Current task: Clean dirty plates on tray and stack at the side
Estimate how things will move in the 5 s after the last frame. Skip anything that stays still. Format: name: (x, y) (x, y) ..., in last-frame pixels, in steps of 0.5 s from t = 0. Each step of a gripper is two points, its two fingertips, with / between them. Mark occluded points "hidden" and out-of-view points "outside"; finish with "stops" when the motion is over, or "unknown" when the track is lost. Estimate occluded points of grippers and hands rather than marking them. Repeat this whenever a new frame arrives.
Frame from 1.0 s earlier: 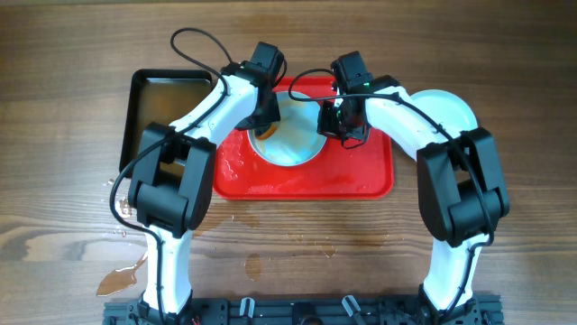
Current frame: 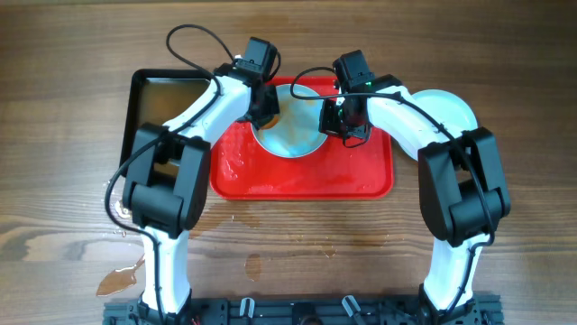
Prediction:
light blue plate: (289, 121) (289, 120) (299, 104) (320, 81) (331, 68) (401, 94) (429, 120) (432, 125) stops
orange and green sponge: (267, 118) (201, 110) (191, 114) (195, 115) (197, 117) (197, 117) (192, 117) (189, 121) (187, 125) stops
robot's left gripper: (261, 109)/(261, 109) (184, 100)/(184, 100) (188, 105)/(188, 105) (193, 107)/(193, 107) (193, 107)/(194, 107) (194, 106)/(194, 106) (193, 106)/(193, 106) (186, 119)/(186, 119) (152, 106)/(198, 103) (126, 75)/(181, 71) (126, 75)/(181, 71)
robot's right gripper: (328, 131)/(328, 131) (322, 118)/(328, 120) (325, 122)/(325, 122) (348, 86)/(348, 86) (362, 75)/(362, 75) (430, 101)/(430, 101) (453, 144)/(463, 153) (416, 106)/(447, 124) (427, 93)/(461, 109) (468, 125)/(526, 129) (424, 144)/(483, 129)

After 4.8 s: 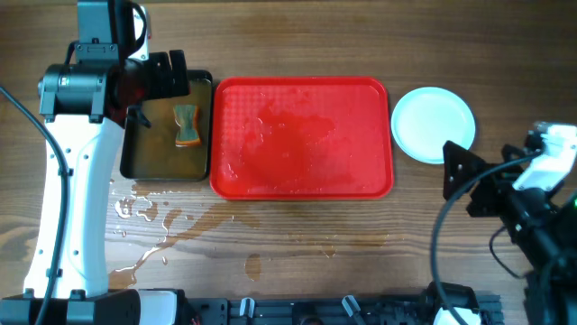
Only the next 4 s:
robot's left gripper: (126, 75)/(181, 71) (126, 75)/(181, 71) (126, 75)/(181, 71) (141, 90)/(198, 91) (134, 148)/(186, 148) (140, 164)/(191, 165) (153, 170)/(200, 173) stops
robot's right gripper: (448, 142)/(504, 144) (402, 165)/(453, 153) (394, 173)/(442, 161) stops

